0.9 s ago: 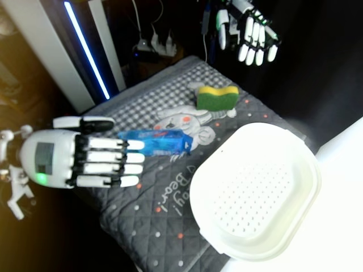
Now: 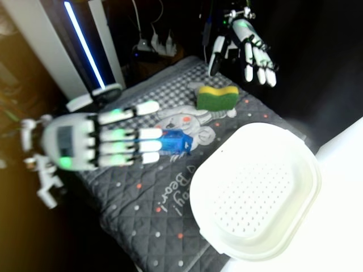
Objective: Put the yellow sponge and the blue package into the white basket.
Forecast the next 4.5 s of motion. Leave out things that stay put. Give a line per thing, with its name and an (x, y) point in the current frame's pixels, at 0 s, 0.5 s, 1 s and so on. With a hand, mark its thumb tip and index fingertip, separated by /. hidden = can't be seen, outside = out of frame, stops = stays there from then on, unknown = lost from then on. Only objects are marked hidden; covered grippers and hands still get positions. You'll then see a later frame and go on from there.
yellow and green sponge: (217, 98) (217, 98) (216, 98) (219, 87) (249, 88) (279, 123) (276, 152) (275, 164) stops
blue plastic package: (155, 142) (155, 142) (150, 142) (154, 135) (204, 143) (250, 170) (250, 172) stops
left robot hand: (121, 88)/(158, 106) (132, 107)/(169, 122) (136, 123)/(173, 132) (146, 124)/(185, 128) (202, 128)/(243, 135) (243, 142)/(295, 155) (218, 125)/(295, 137) (184, 112)/(257, 123) (142, 100)/(194, 112) (100, 89)/(131, 100)
right robot hand: (212, 74)/(248, 80) (213, 83)/(238, 103) (216, 88)/(227, 113) (224, 75)/(229, 100) (248, 73)/(263, 105) (262, 99)/(303, 129) (241, 108)/(322, 131) (225, 92)/(315, 113) (213, 58)/(291, 83) (201, 24)/(267, 53)

